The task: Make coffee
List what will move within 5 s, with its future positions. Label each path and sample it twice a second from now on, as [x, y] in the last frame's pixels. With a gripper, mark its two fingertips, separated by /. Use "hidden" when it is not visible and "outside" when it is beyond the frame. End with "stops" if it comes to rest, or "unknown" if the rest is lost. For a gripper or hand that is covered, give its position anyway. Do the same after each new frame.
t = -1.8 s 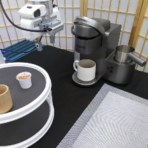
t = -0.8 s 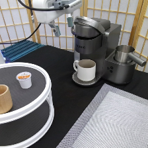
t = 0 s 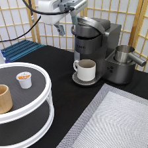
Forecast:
grey coffee machine lid with silver handle: [90, 27] [90, 23] [91, 20] [92, 18] [92, 17] stops
robot gripper: [63, 35]/[75, 24] [69, 23]/[81, 15] [75, 12]/[86, 6] outside outside outside outside [55, 18]/[73, 17] [60, 29]/[81, 29] [59, 34]/[82, 34] [50, 38]/[73, 42]

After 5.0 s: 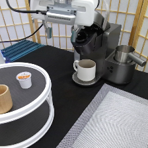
white coffee pod with orange label: [24, 80] [24, 80] [24, 80] [24, 80] [24, 80] [24, 80] [24, 80] [24, 80] [23, 80] [22, 77] [25, 67]
robot gripper: [50, 38]/[73, 42] [45, 46]/[68, 49] [35, 55]/[57, 56] [19, 58]/[40, 60] [16, 67]/[36, 71] [12, 71]/[32, 77] [12, 73]/[32, 79] [12, 76]/[31, 83] [13, 78]/[29, 84] [15, 76]/[28, 81] [17, 66]/[30, 70]

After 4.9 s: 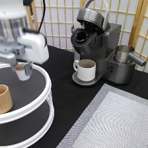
white coffee pod with orange label: [22, 72] [33, 49] [53, 34] [60, 30] [67, 27] [74, 23] [78, 25] [78, 28] [79, 32] [79, 35] [80, 35]
robot gripper: [15, 70]/[28, 75] [25, 49]/[39, 51] [46, 34]/[59, 35] [53, 30]/[65, 32] [61, 26]/[71, 28] [69, 22]/[78, 25] [72, 24]/[81, 28] [73, 28]/[82, 31] [74, 32]/[83, 35] [74, 34]/[83, 37] [75, 34]/[85, 38]

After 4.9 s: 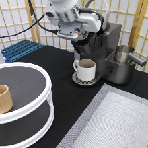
white coffee pod with orange label: [80, 35] [81, 35] [81, 35] [81, 35] [81, 35] [81, 35] [81, 35] [84, 36] [86, 36] hidden [86, 38]
grey coffee machine lid with silver handle: [92, 16] [92, 16] [92, 16] [92, 16] [92, 16] [92, 16] [92, 16] [91, 19] [90, 23] [90, 25] [90, 25]
robot gripper: [76, 34]/[85, 38] [73, 33]/[88, 39] [74, 30]/[91, 35] [71, 23]/[87, 27] [72, 9]/[88, 13] outside [77, 10]/[91, 15] [76, 16]/[90, 23] [73, 24]/[87, 33] [68, 29]/[82, 41] [67, 19]/[81, 30]

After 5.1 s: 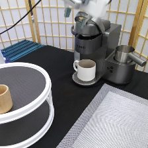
grey coffee machine lid with silver handle: [90, 25] [90, 23] [90, 22] [90, 23] [90, 26] [90, 26] [90, 26] [90, 26] [90, 28] stops
robot gripper: [67, 17]/[81, 28] [72, 5]/[89, 14] [77, 7]/[95, 14] [80, 19]/[97, 26] [75, 32]/[91, 40] [74, 21]/[91, 28] [76, 8]/[95, 13] [79, 6]/[98, 11] [75, 15]/[92, 21] [74, 17]/[92, 24] [73, 18]/[90, 25]

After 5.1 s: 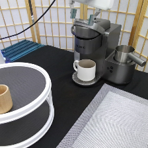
robot gripper: [73, 18]/[90, 25] [73, 21]/[90, 28] [71, 34]/[86, 42] [70, 38]/[86, 45] [71, 38]/[87, 45] [73, 22]/[93, 27] [75, 11]/[99, 11] [83, 9]/[105, 6] [86, 19]/[99, 15] [85, 18]/[95, 14] [83, 15]/[90, 12]

